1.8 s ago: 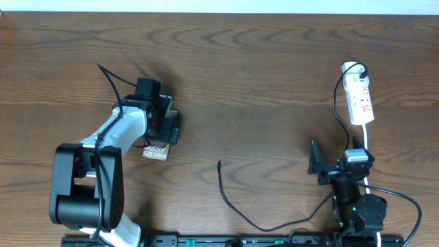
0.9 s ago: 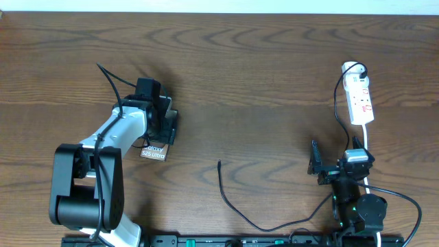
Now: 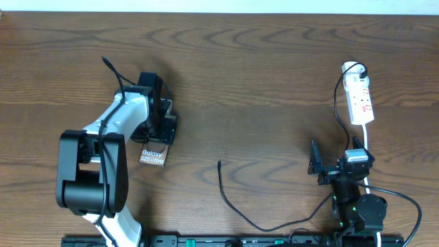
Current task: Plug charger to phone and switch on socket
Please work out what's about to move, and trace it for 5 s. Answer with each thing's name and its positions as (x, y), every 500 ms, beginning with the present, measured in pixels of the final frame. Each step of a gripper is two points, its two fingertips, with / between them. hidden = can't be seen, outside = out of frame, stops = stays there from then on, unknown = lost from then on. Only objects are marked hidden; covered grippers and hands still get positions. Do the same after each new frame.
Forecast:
Galaxy smartphone: (158, 139) (168, 128) (184, 108) (201, 85) (210, 71) (208, 70) stops
robot's left gripper: (148, 138)/(170, 143) (158, 127)/(180, 129) (190, 118)/(207, 113) (213, 92)/(218, 74) (206, 80)/(206, 54) stops

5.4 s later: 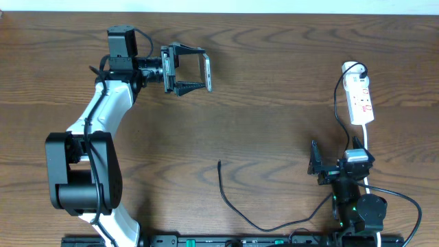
Galaxy smartphone: (204, 70) (204, 69) (202, 64) (196, 66) (195, 66) (195, 65) (192, 73) (212, 83) (219, 91) (227, 97) (235, 100)
robot's left gripper: (205, 81)/(204, 53) (205, 81)/(204, 53) (202, 74)/(202, 51) (194, 76)/(197, 53) (194, 76)/(196, 53) (193, 76)/(196, 53) (192, 86)/(196, 62) (208, 93)/(215, 71) (217, 103)/(226, 81) (226, 108)/(235, 86) (231, 108)/(239, 85)
robot's right gripper: (314, 142)/(352, 138) (314, 142)/(352, 138) (314, 142)/(352, 138) (315, 141)/(353, 137) (312, 139)/(347, 130) (287, 110)/(308, 96) (252, 103)/(265, 98) (234, 111)/(248, 101) (231, 108)/(252, 101) (230, 103)/(254, 100) (231, 100)/(254, 102)

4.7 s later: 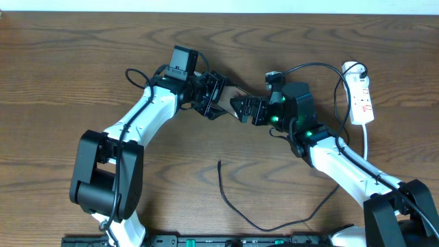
Galaxy smartphone: (230, 98) (236, 100) (239, 102) (241, 103) (241, 103) (241, 103) (249, 100) (260, 87) (253, 76) (242, 69) (236, 67)
robot's left gripper: (228, 109)/(237, 86) (234, 110)/(243, 87) (236, 112)/(245, 89) (239, 113)/(248, 91) (239, 113)/(248, 90) (239, 114)/(248, 90) (226, 107)/(234, 79) (205, 97)/(210, 66) (204, 81)/(209, 52) (212, 72)/(217, 43) (221, 61)/(226, 34)
robot's right gripper: (232, 100)/(255, 100) (230, 101)/(253, 103) (235, 102)/(252, 104) (237, 103)/(248, 104) (242, 104)/(245, 105) (243, 105)/(243, 105) (252, 102)/(252, 102) (262, 84)/(262, 84) (259, 80)/(259, 80) (244, 69)/(244, 69) (238, 66)/(238, 66)

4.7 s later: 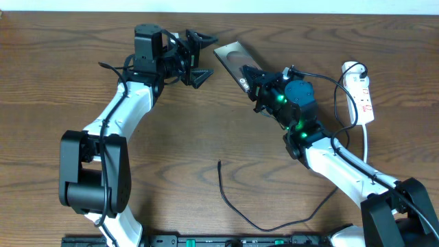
Galaxy smartphone: (237, 67) (235, 67) (232, 68) (229, 69) (230, 69) (184, 57) (156, 72) (145, 79) stops
robot's left gripper: (212, 68)/(217, 39) (223, 62)/(228, 34) (224, 59)/(228, 36) (225, 47)/(226, 46) (225, 48)/(225, 47) (176, 37)/(176, 36) (146, 47)/(146, 46) stops
robot's right gripper: (243, 69)/(243, 69) (236, 67)/(236, 67) (232, 68)/(232, 69) (231, 70)/(231, 70) (235, 59)/(229, 77) (257, 42)/(250, 65) (237, 77)/(245, 92) (204, 151)/(226, 156) (204, 155)/(235, 155) (202, 167)/(234, 165) (193, 163)/(225, 160)

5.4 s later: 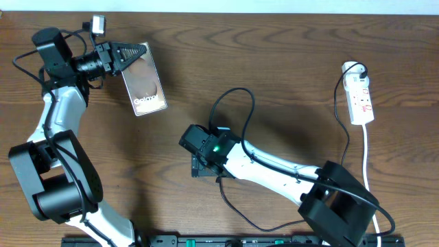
Galaxy smartphone: (143, 79) (143, 79) (143, 79) (143, 79) (143, 79) (139, 79) (133, 79) (138, 78) (150, 77) (150, 66) (150, 58)
black charger cable: (321, 205) (321, 205) (321, 205) (321, 205) (321, 205) (318, 201) (317, 194) (313, 193) (303, 194) (292, 186) (284, 179)
robot's left gripper: (145, 49)/(145, 49) (145, 49)/(145, 49) (145, 49)/(145, 49) (145, 49)/(145, 49) (145, 49)/(145, 49) (141, 49)/(141, 49) (133, 49)/(133, 48) (138, 49)/(138, 49) (152, 47)/(152, 47) (150, 39)/(150, 39) (144, 24)/(144, 23)
robot's right gripper: (200, 167)/(231, 168) (202, 176)/(227, 179) (205, 172)/(227, 175) (214, 170)/(222, 171) (217, 170)/(219, 170) (210, 166)/(210, 166) (223, 121)/(223, 121) (218, 112)/(218, 112) (197, 127)/(197, 127) (180, 120)/(180, 120) (177, 111)/(177, 111)

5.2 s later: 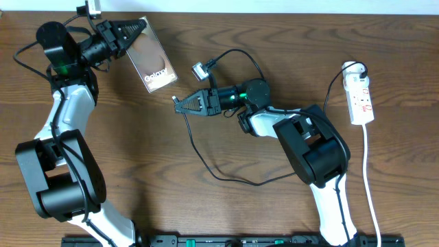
black charger cable: (281, 177) (280, 175) (279, 174) (279, 174) (278, 173) (277, 172) (277, 171) (276, 170) (275, 169) stops
robot's right gripper: (177, 108)/(177, 108) (176, 104)/(176, 104) (176, 103)/(176, 103) (174, 103)/(174, 103) (173, 102)/(173, 102) (173, 100)/(173, 100) (173, 100)/(173, 100) (172, 97)/(172, 97) (172, 93)/(172, 93) (172, 92)/(172, 92) (172, 88)/(172, 88)

